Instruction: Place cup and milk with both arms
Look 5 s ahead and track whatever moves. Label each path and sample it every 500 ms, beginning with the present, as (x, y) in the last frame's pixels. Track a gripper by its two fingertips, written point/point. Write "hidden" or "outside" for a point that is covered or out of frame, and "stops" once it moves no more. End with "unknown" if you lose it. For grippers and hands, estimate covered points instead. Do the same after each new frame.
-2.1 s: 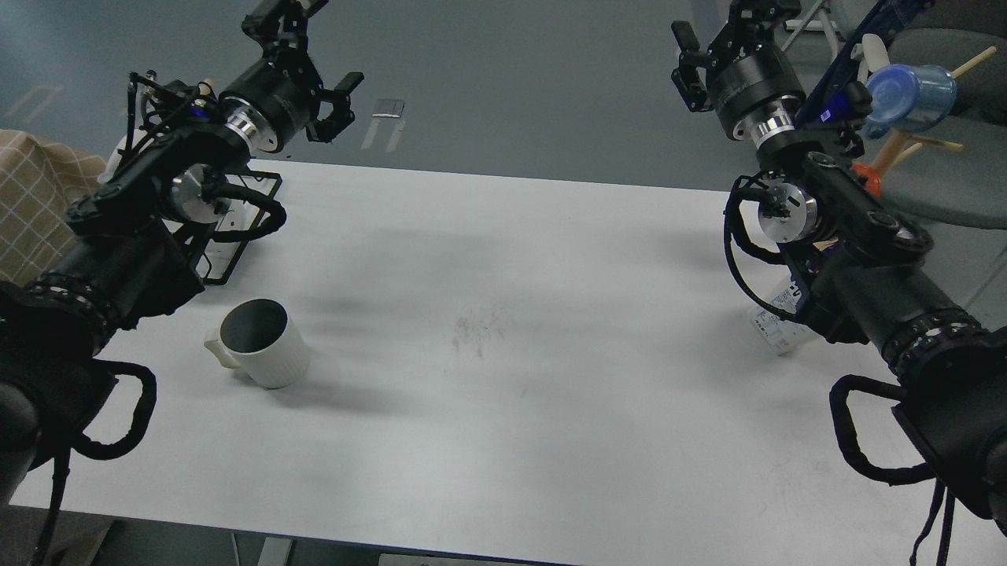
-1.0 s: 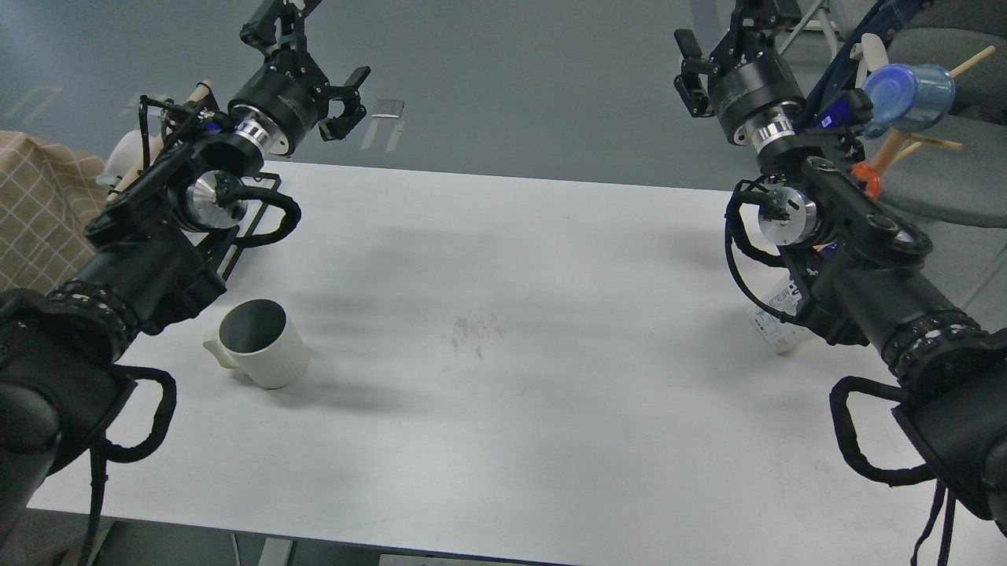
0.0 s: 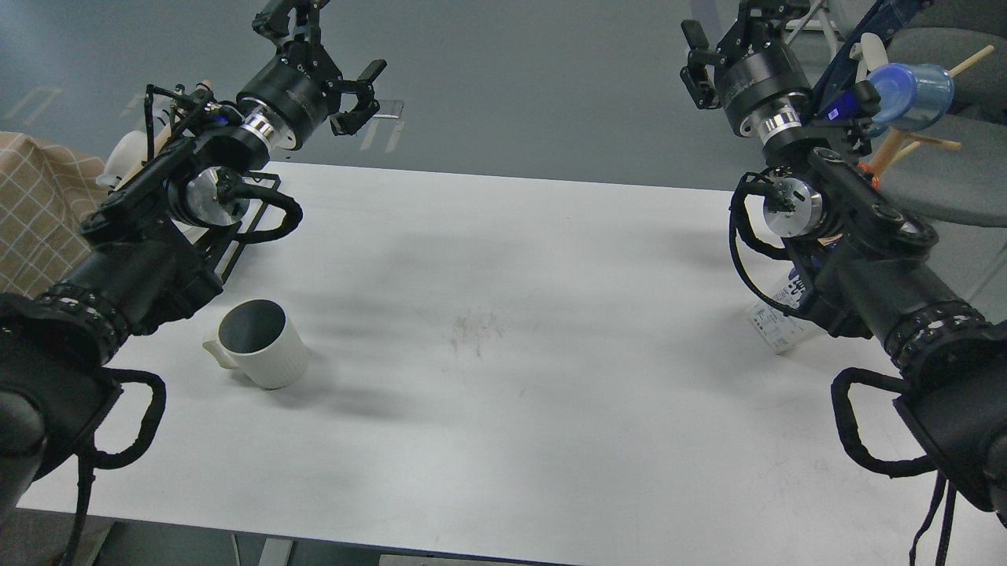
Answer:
white mug with dark interior: (261, 343) (261, 343) (261, 343) (261, 343) (261, 343) (261, 343) (261, 343) (261, 343) (261, 343) (286, 332) (390, 262)
robot's left gripper: outside/(379, 61) outside/(366, 59) (327, 62)/(306, 111) (241, 263)/(188, 249) (236, 301)/(184, 275) (265, 314)/(216, 291) (273, 312)/(226, 292) (273, 320)/(236, 304) (250, 315)/(250, 315) (262, 309)/(262, 309) (377, 227)/(377, 227)
robot's right gripper: outside/(695, 22) outside/(693, 12) outside/(663, 33) outside/(656, 55) outside/(658, 60) outside/(661, 66) (700, 7)/(662, 73) (706, 16)/(669, 81) (715, 15)/(676, 79) (719, 14)/(680, 79) outside/(691, 28)

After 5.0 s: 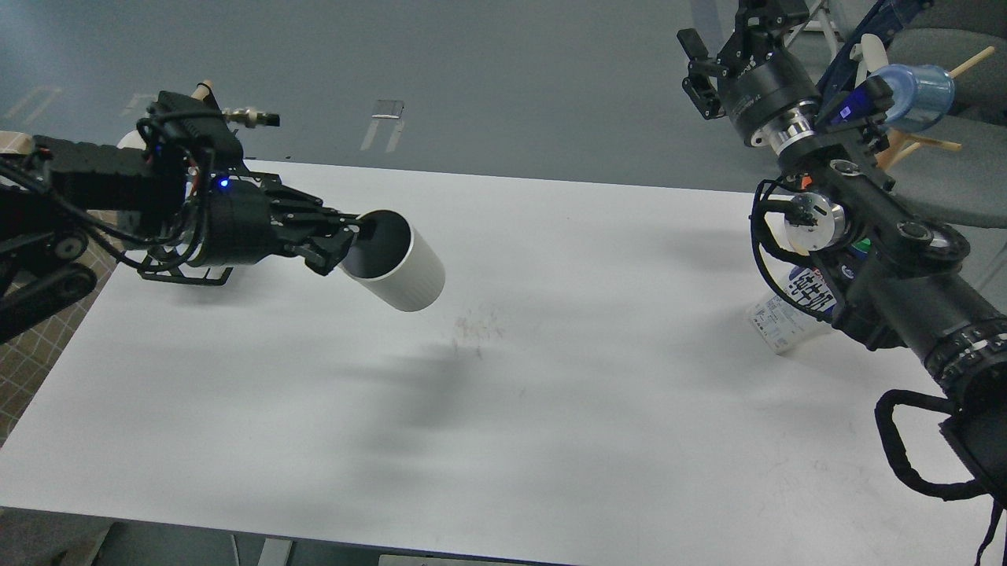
white mug with dark interior: (392, 261) (500, 270) (524, 313) (516, 329) stops
robot's left gripper: (380, 226)/(380, 226) (488, 242)/(488, 242) (516, 283)/(516, 283) (512, 298)/(512, 298) (516, 297)/(516, 297) (520, 310)/(510, 293) (536, 318)/(510, 276) (533, 77)/(481, 66) outside outside outside/(361, 7)
robot's right gripper: outside/(691, 26) outside outside outside outside outside outside outside outside outside (945, 326)/outside

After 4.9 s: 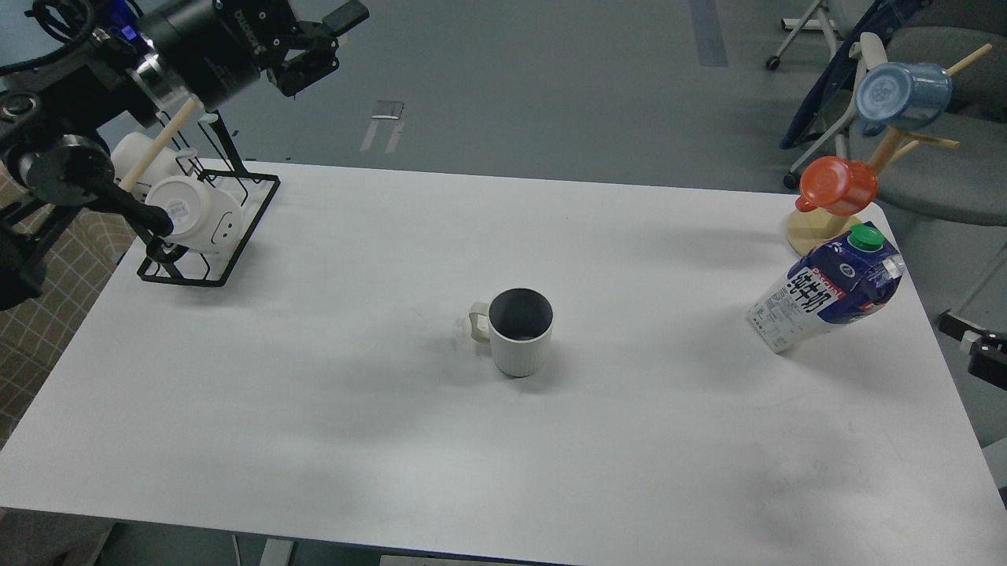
blue and white milk carton: (828, 289) (828, 289) (828, 289) (782, 263) (678, 249) (583, 251) (577, 261) (580, 261) (587, 260) (590, 266) (598, 274)
robot's left gripper: outside/(360, 5) outside/(360, 14) outside/(351, 15) outside/(351, 19) outside/(353, 22) outside/(351, 34) stops
robot's right gripper: (952, 326)/outside (873, 308)/(931, 279) (837, 288)/(844, 284) (824, 263)/(824, 263) (724, 220)/(724, 220) (612, 237)/(612, 237) (597, 248)/(600, 245) (594, 258)/(611, 241) (601, 260)/(622, 240) (605, 274)/(627, 252) (637, 288)/(660, 265)

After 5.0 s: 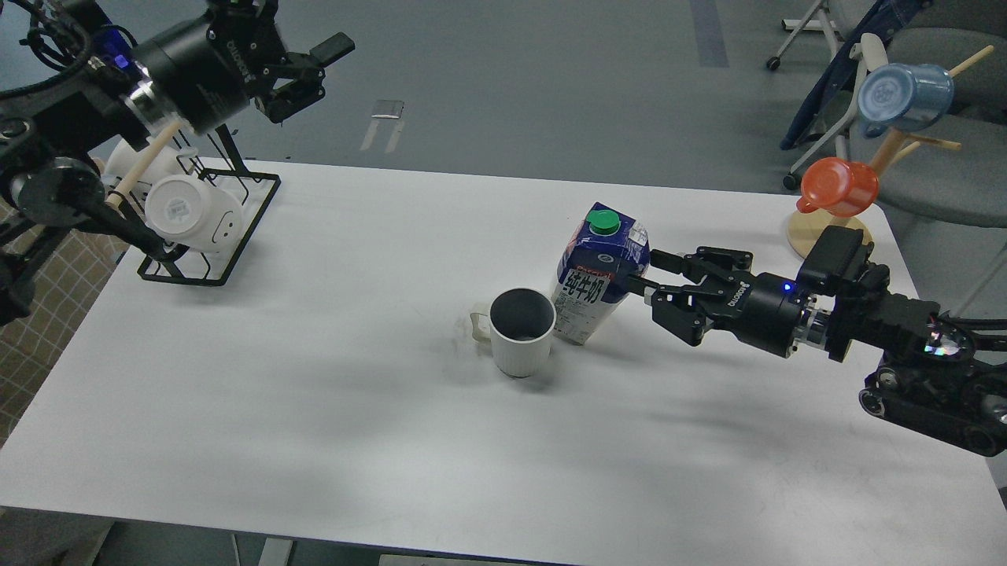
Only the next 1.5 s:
robot's left gripper: outside/(347, 38) outside/(347, 37) outside/(350, 33) outside
robot's right gripper: (635, 287)/(658, 265) (713, 280)/(753, 241) outside outside

